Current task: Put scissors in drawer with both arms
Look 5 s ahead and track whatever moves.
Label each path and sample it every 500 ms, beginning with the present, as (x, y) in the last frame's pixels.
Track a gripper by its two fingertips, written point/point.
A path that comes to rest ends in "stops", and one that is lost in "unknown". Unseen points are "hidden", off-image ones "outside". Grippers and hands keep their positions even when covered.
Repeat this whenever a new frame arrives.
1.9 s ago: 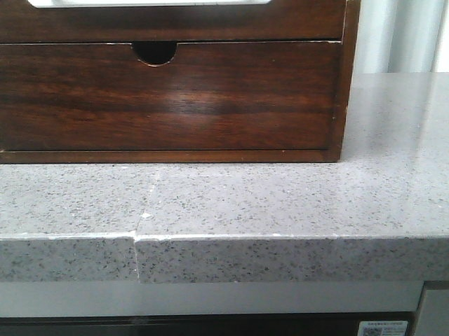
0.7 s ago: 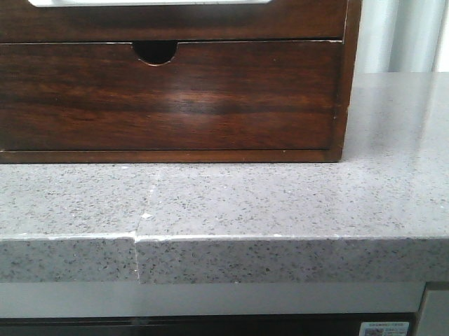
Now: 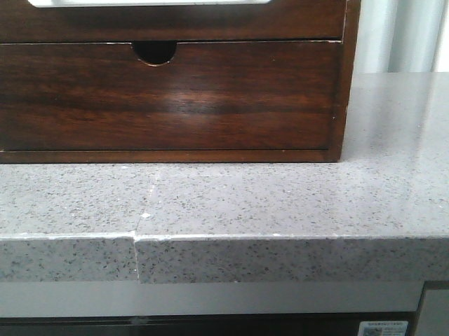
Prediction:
wooden drawer with white handle: (170, 20) (170, 20) (170, 20) (170, 20) (170, 20) (170, 20) (170, 20) (171, 20) (176, 21) (187, 26) (198, 32)
left gripper: outside outside outside outside outside outside outside (72, 21)/(65, 11) (58, 12)/(53, 2) (32, 14)/(28, 2) outside

